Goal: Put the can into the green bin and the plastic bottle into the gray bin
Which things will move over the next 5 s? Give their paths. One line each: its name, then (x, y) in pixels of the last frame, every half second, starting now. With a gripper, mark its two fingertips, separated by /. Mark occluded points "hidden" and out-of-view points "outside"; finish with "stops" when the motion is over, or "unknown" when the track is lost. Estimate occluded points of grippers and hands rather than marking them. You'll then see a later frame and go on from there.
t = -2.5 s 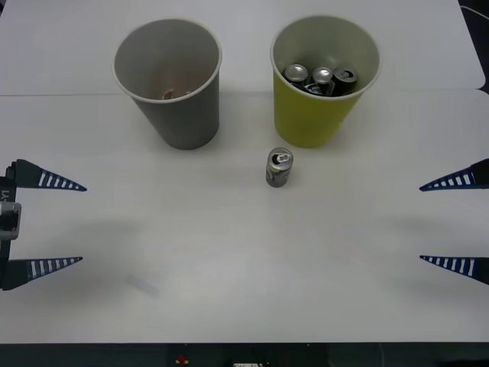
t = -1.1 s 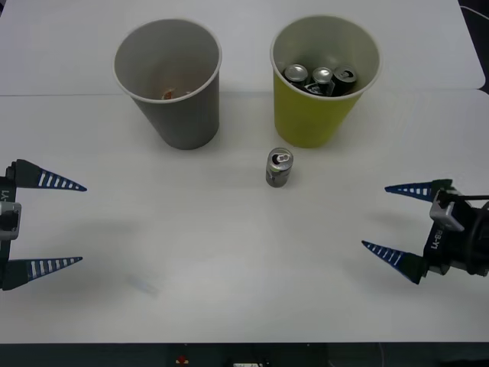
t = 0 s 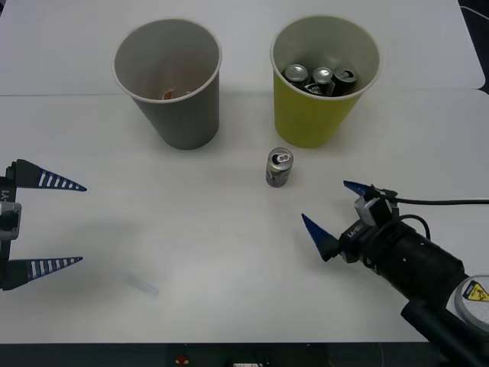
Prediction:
black Pepsi can: (279, 167) (279, 167) (279, 167) (279, 167) (279, 167) (277, 167) (281, 166) (298, 167) (324, 168) (362, 163) (389, 149)
robot's right gripper: (305, 215)/(344, 185) (284, 207)/(326, 185) (263, 193)/(303, 174) (252, 178)/(292, 161) (250, 169)/(286, 154) (266, 162)/(272, 159) (274, 162)/(277, 160) (290, 163)/(293, 161) (315, 166)/(317, 163) (348, 165)/(350, 161) (377, 153)/(379, 150)

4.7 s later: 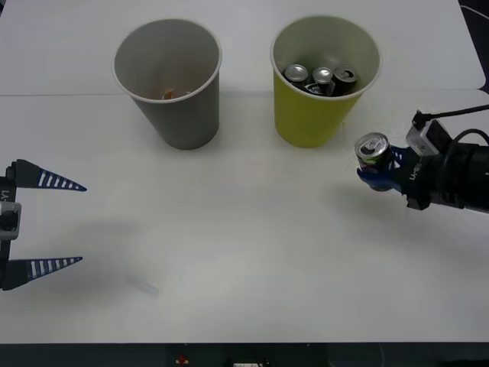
black Pepsi can: (375, 161) (395, 143) (394, 100) (380, 62) (358, 40) (335, 30) (322, 48) (309, 69) (306, 73) stops
robot's right gripper: (361, 162)/(363, 159) (379, 144)/(382, 142) (380, 102)/(383, 100) (368, 61)/(371, 58) (339, 43)/(342, 41) (322, 34)/(328, 30) (307, 47)/(341, 19) (321, 56)/(357, 21) (346, 83)/(379, 41) (374, 146)/(402, 92) (387, 203)/(402, 141)

